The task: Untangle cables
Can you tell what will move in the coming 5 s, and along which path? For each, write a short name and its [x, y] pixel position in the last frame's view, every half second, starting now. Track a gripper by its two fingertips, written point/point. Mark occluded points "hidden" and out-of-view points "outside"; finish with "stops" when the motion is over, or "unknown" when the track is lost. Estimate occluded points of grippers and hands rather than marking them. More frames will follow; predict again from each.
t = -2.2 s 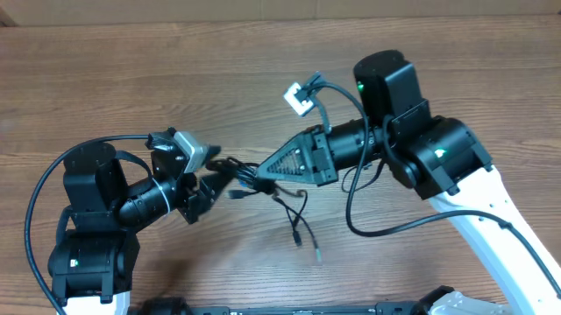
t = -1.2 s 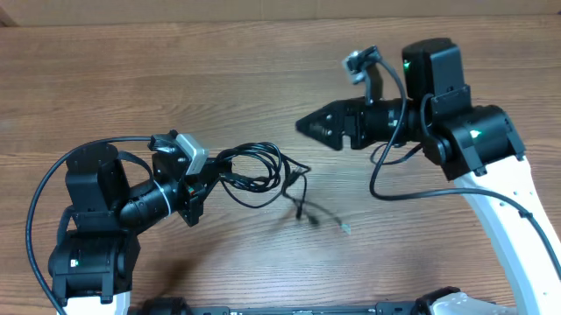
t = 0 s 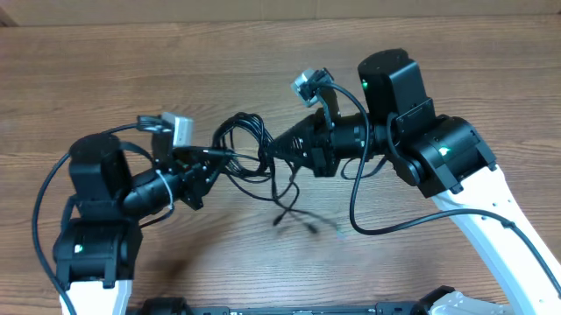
tangled black cable bundle: [253, 158] [287, 171] [289, 172] [294, 153] [316, 139] [307, 151] [293, 172] [280, 194] [270, 208] [272, 215] [279, 197]
robot's left gripper: [232, 153]/[232, 153] [270, 164]/[270, 165] [271, 162]/[271, 163] [265, 153]/[265, 154] [225, 152]/[229, 155] [210, 151]/[224, 153] [206, 162]/[216, 155] [231, 145]/[244, 153] [239, 157]/[252, 177] [241, 160]/[253, 183] [243, 165]/[255, 192]
robot's right gripper: [270, 149]/[270, 149] [269, 143]/[270, 142] [275, 146]/[290, 131] [296, 136]/[296, 136] [329, 116]/[329, 116] [305, 139]/[305, 139] [293, 154]/[293, 154] [281, 186]/[281, 185] [267, 205]/[267, 205] [266, 207]/[266, 207] [279, 182]/[279, 182]

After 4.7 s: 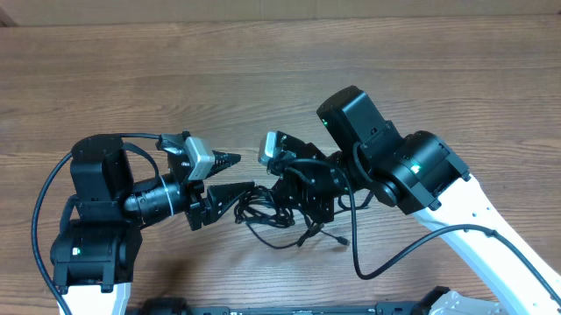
tangled black cable bundle: [273, 214] [283, 186] [267, 193] [272, 186] [269, 184] [261, 184] [255, 166] [251, 143] [246, 118] [230, 88] [234, 93]
robot's left gripper: [241, 160]/[253, 183] [245, 171]/[256, 200] [250, 184]/[251, 186] [248, 184]/[248, 185] [247, 186]/[247, 186] [245, 185]/[245, 185] [234, 164]/[235, 165] [237, 147]/[238, 148] [229, 122]/[229, 122] [223, 95]/[223, 95] [227, 102]/[227, 102]
robot's right gripper: [268, 202]/[268, 202] [283, 176]/[283, 176] [269, 182]/[269, 182] [283, 162]/[283, 162] [314, 126]/[315, 126] [304, 136]/[317, 122] [292, 156]/[299, 138] [286, 161]/[293, 144] [282, 149]/[289, 129] [269, 139]/[275, 120] [265, 136]/[271, 114]

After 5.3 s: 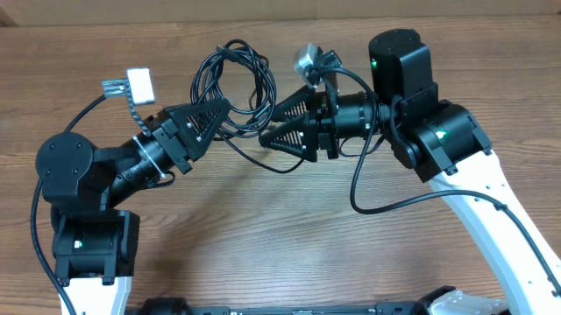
tangled black cable bundle: [236, 94] [239, 103] [239, 103] [227, 104] [223, 103] [227, 100] [229, 98] [230, 96] [215, 85] [202, 89] [223, 126]
robot's left gripper: [228, 103]/[228, 103] [229, 108]/[229, 108] [215, 96]/[215, 96] [200, 96]/[201, 96] [205, 98]/[205, 98] [209, 90]/[209, 90] [207, 91]/[208, 91] [215, 93]/[215, 93] [203, 86]/[204, 86] [196, 97]/[196, 97] [211, 128]/[212, 128]
robot's right gripper: [265, 139]/[270, 118] [266, 127]/[266, 126] [275, 141]/[275, 141] [271, 141]/[279, 123] [258, 155]/[259, 135] [256, 151]/[259, 129] [249, 130]/[258, 111] [252, 115]/[252, 115] [272, 128]/[272, 128] [268, 140]/[295, 125] [258, 136]/[279, 113]

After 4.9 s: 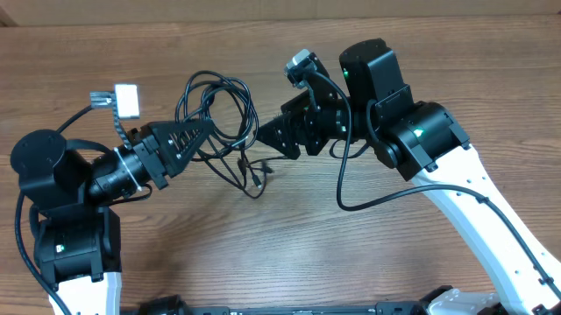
tangled black cable bundle: [223, 124] [221, 130] [219, 136] [220, 143] [235, 153] [241, 157] [243, 160] [245, 170] [242, 173] [245, 172] [259, 166]
robot's left gripper: [210, 124]/[210, 124] [215, 146]/[215, 146] [209, 147]/[209, 148] [209, 147]/[210, 147] [221, 154]/[221, 154] [228, 155]/[228, 155] [228, 155]/[229, 155] [232, 158]/[233, 161] [233, 154]/[233, 156] [230, 142]/[231, 142] [233, 142]/[233, 142]
robot's right gripper: [259, 134]/[281, 112] [255, 139]/[272, 116] [249, 138]/[262, 114] [252, 142]/[264, 123] [255, 138]/[266, 124] [266, 130]/[266, 130] [323, 100]/[324, 100] [276, 139]/[291, 127] [260, 164]/[271, 146] [263, 160]/[263, 159] [290, 149]/[290, 149]

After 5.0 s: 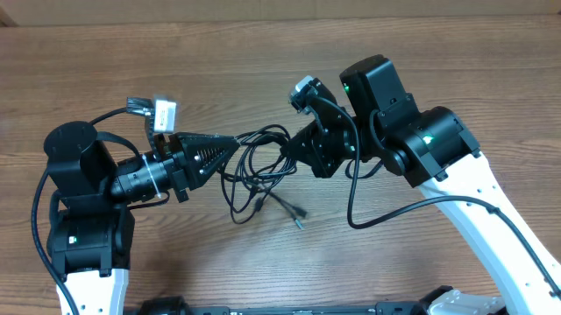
tangled black cable bundle: [259, 166] [319, 138] [291, 149] [267, 173] [252, 187] [244, 189] [244, 183] [245, 184] [249, 189] [242, 191] [228, 180]
robot's left gripper: [233, 142]/[233, 142] [215, 136]/[216, 136] [213, 165]/[216, 163] [208, 165]/[213, 162] [204, 159]/[212, 154] [219, 150]/[227, 153] [230, 155]/[231, 156] [238, 163]/[239, 164] [239, 163]/[239, 163] [236, 160]/[236, 160] [193, 150]/[193, 150]
robot's right gripper: [290, 149]/[290, 149] [348, 125]/[348, 124] [317, 127]/[317, 127] [290, 151]/[290, 151] [277, 166]/[277, 166] [268, 167]/[268, 166] [266, 164]/[266, 164] [263, 161]/[263, 160] [285, 171]/[285, 171] [281, 181]/[313, 149] [272, 164]/[311, 146]

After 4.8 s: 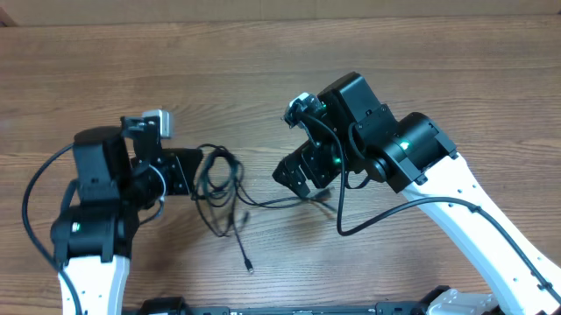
tangled black cable bundle: [225, 189] [231, 166] [245, 154] [257, 167] [268, 180] [277, 191] [277, 191] [277, 191] [277, 191] [275, 187] [272, 176]
robot's left gripper: [198, 153]/[198, 153] [217, 127]/[217, 127] [232, 119]/[232, 119] [232, 100]/[232, 100] [190, 118]/[190, 118] [184, 93]/[184, 95] [191, 98]/[191, 98] stops
robot's right gripper: [278, 175]/[312, 146] [267, 151]/[309, 147] [260, 141]/[299, 149] [268, 137]/[310, 146] [290, 138]/[333, 147] [288, 162]/[329, 155] [288, 171]/[314, 157] [289, 162]/[314, 146] [299, 168]/[319, 155] [315, 181]/[316, 181] [293, 147]/[293, 147]

